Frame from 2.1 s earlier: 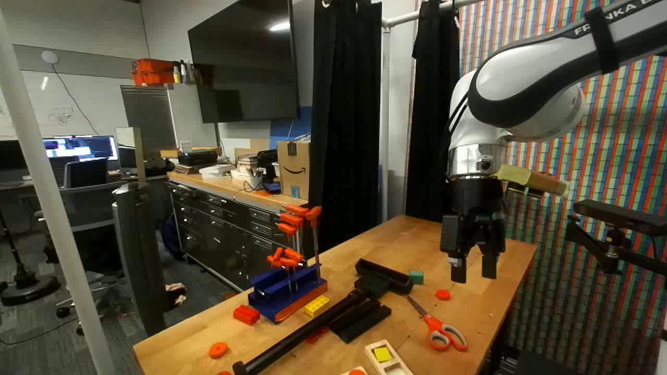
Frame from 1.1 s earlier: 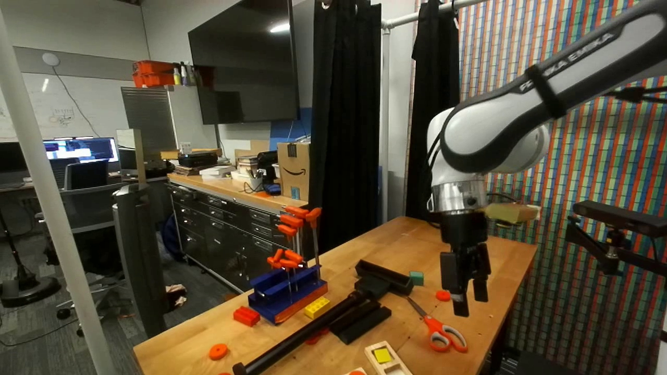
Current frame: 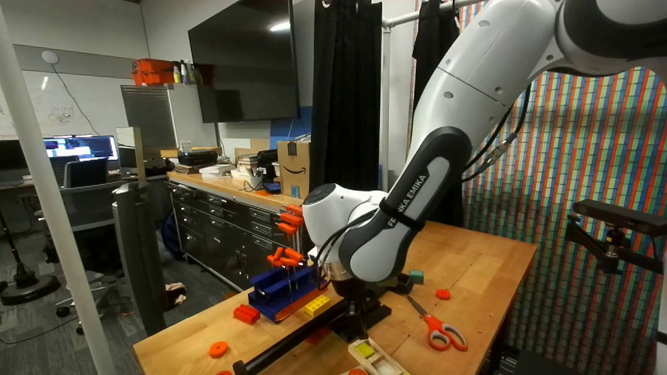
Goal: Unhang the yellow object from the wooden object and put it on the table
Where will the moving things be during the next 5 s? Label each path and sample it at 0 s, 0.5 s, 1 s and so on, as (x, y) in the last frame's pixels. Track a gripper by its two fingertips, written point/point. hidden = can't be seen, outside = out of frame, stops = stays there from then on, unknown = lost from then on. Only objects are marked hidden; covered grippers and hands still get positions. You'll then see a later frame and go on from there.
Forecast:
wooden peg board: (349, 374) (349, 374) (349, 374) (349, 374) hidden hidden hidden hidden (343, 374) (339, 374) (330, 373)
gripper: (362, 305)/(364, 336) (355, 299)/(354, 327) (341, 325)/(340, 347) (327, 360)/outside outside outside outside outside (315, 373)/outside outside (316, 369)/outside

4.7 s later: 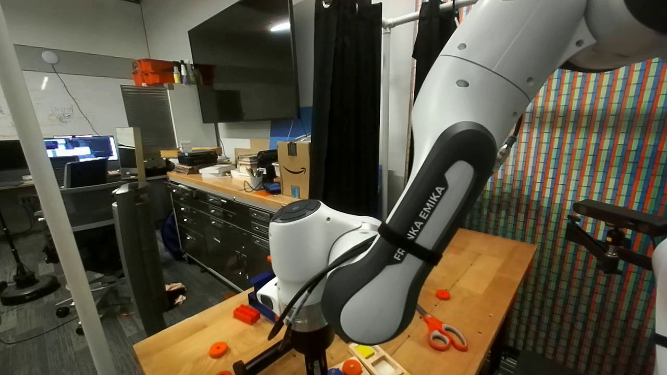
yellow disc: hidden hidden (315, 332) (351, 282) (376, 290) (393, 301) (396, 311) (398, 315) stops
gripper: outside (312, 359)/outside (314, 324)/(313, 342) (355, 275)/(350, 288) (393, 276)/(385, 287) (401, 302)/(392, 312) (403, 311)/(393, 320) (406, 312)/(395, 321) (413, 307)/(389, 325) (412, 295)/(388, 319) (433, 258)/(406, 288)

